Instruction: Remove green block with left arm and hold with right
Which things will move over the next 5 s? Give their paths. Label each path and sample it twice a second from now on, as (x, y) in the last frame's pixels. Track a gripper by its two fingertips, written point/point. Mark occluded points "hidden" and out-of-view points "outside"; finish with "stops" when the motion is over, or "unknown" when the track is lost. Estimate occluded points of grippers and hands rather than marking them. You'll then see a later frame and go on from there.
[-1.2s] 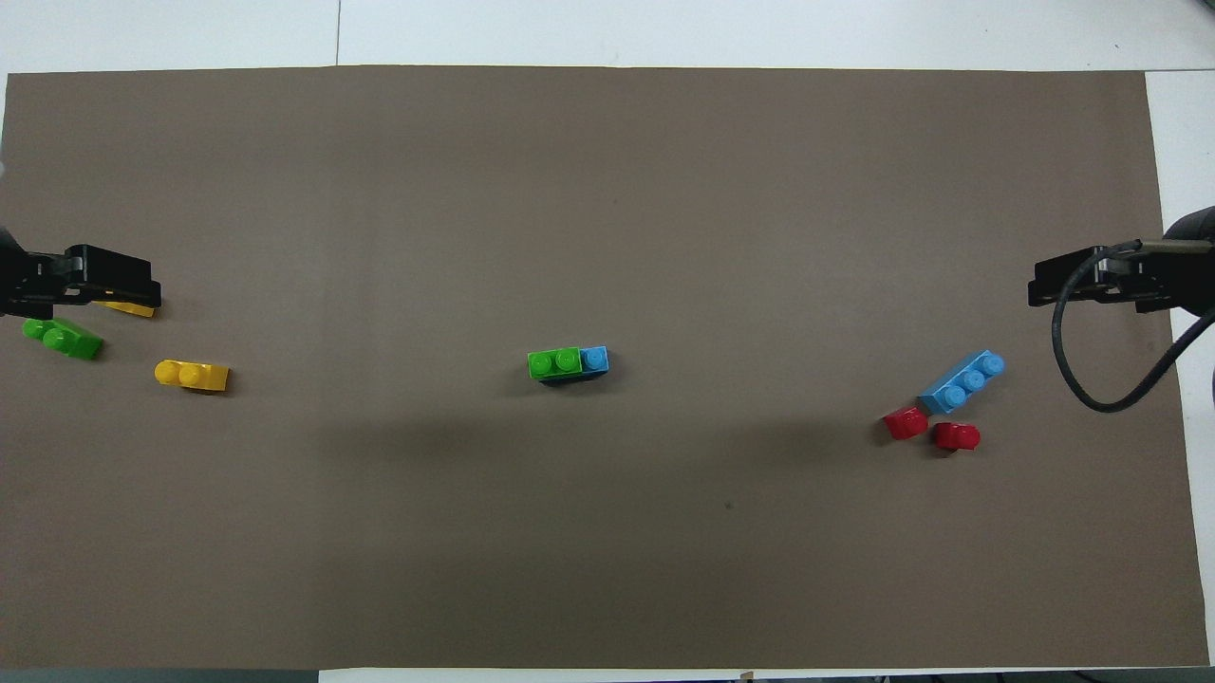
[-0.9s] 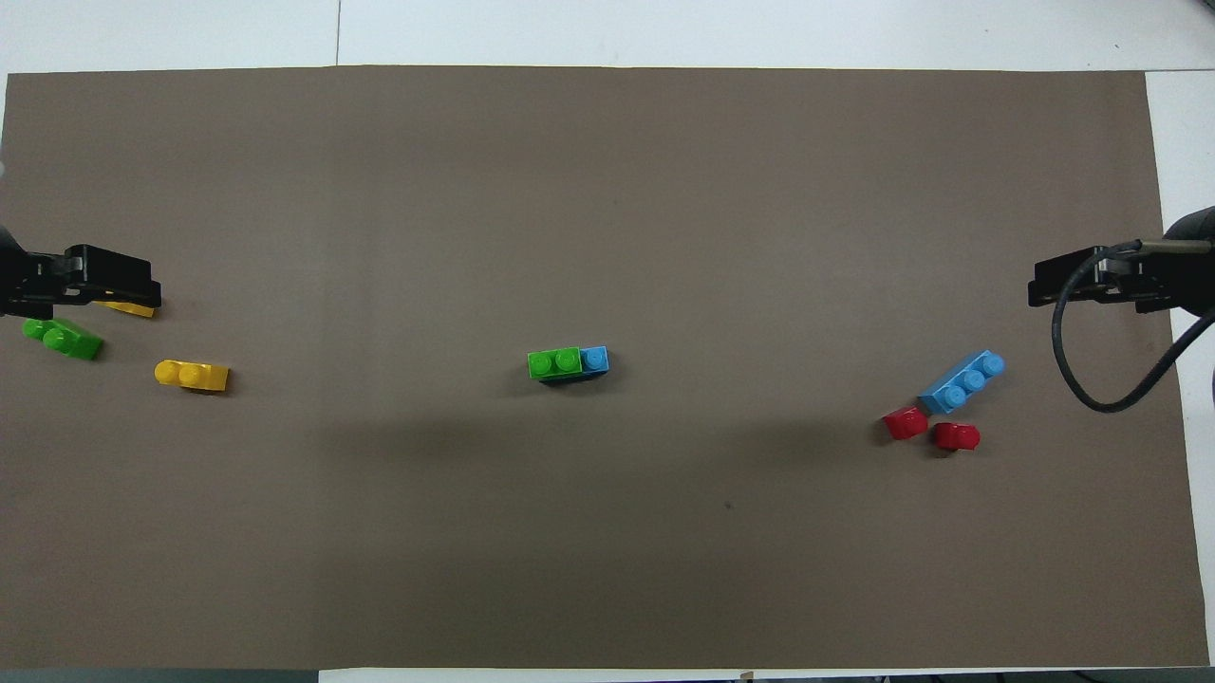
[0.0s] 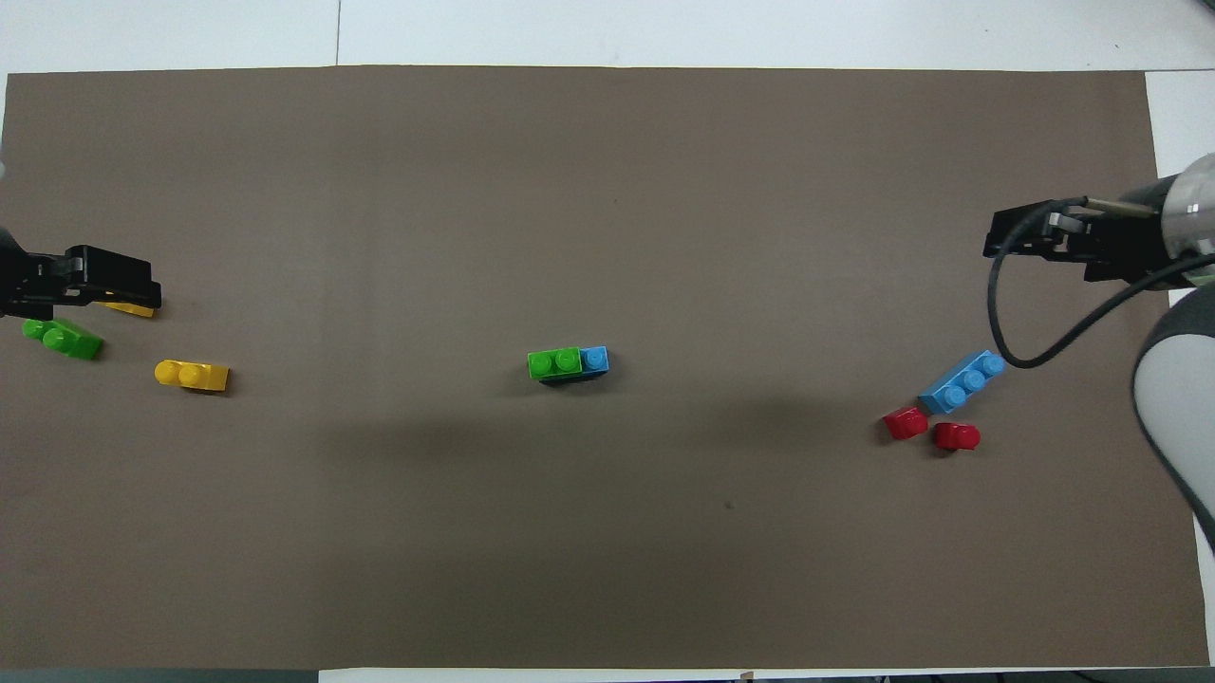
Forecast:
green block: (554, 362) (554, 362) (554, 362) (554, 362) (554, 362) (554, 362) (556, 355) (556, 353) (550, 350) (543, 345) (457, 334)
long blue block: (570, 364) (570, 364) (570, 364) (570, 364) (570, 364) (570, 364) (571, 357) (571, 353) (570, 350) (568, 347) (568, 328)
robot's left gripper: (148, 292)/(45, 305) (212, 293)/(124, 346) (359, 314)/(323, 399) (465, 335)/(469, 416) (508, 333)/(525, 405) (514, 320)/(534, 390) (530, 325)/(550, 392) (544, 337)/(555, 379) (547, 337)/(553, 363) (503, 328)/(508, 356) (381, 294)/(382, 324)
robot's right gripper: (1023, 274)/(938, 237) (821, 336)/(781, 262) (692, 359)/(677, 285) (639, 375)/(630, 305) (607, 388)/(600, 321) (598, 387)/(592, 328) (593, 362)/(591, 338) (593, 361)/(590, 337) (592, 359)/(590, 335) (590, 353)/(588, 328) (625, 305)/(622, 279)

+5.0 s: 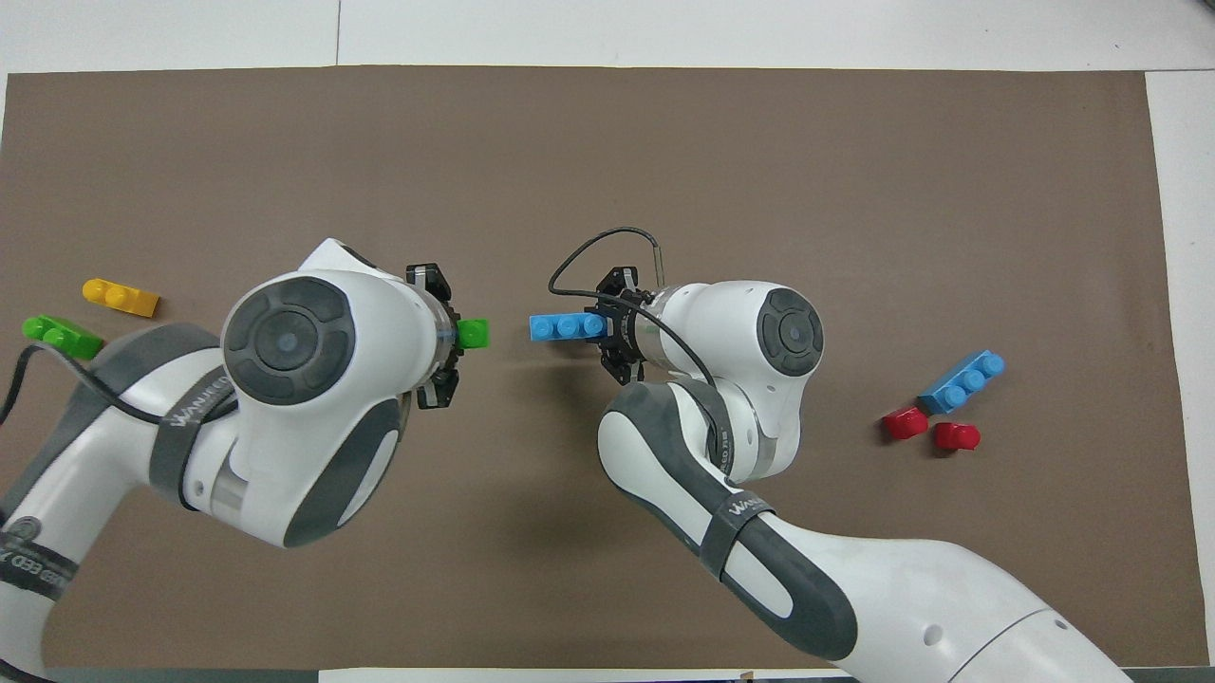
green block: (456, 334) (261, 298) (220, 300) (232, 304) (244, 296) (261, 286) stops
long blue block: (568, 328) (782, 247) (905, 280) (900, 305) (897, 310) stops
robot's left gripper: (379, 294)/(379, 324) (260, 275)/(253, 305) (218, 277)/(207, 303) (230, 283)/(219, 306) (253, 279)/(244, 302) (254, 264)/(245, 287) (257, 245)/(235, 296) (243, 227)/(209, 287) (192, 218)/(133, 274) (150, 247)/(57, 273) (140, 294)/(35, 303)
robot's right gripper: (626, 304)/(623, 278) (799, 254)/(793, 228) (923, 286)/(916, 261) (918, 312)/(911, 288) (915, 323)/(909, 299) (936, 321)/(919, 256) (1020, 299)/(969, 231) (1127, 285)/(1032, 252) (1182, 258)/(1073, 258) (1166, 261)/(1058, 263) (1162, 270)/(1054, 272)

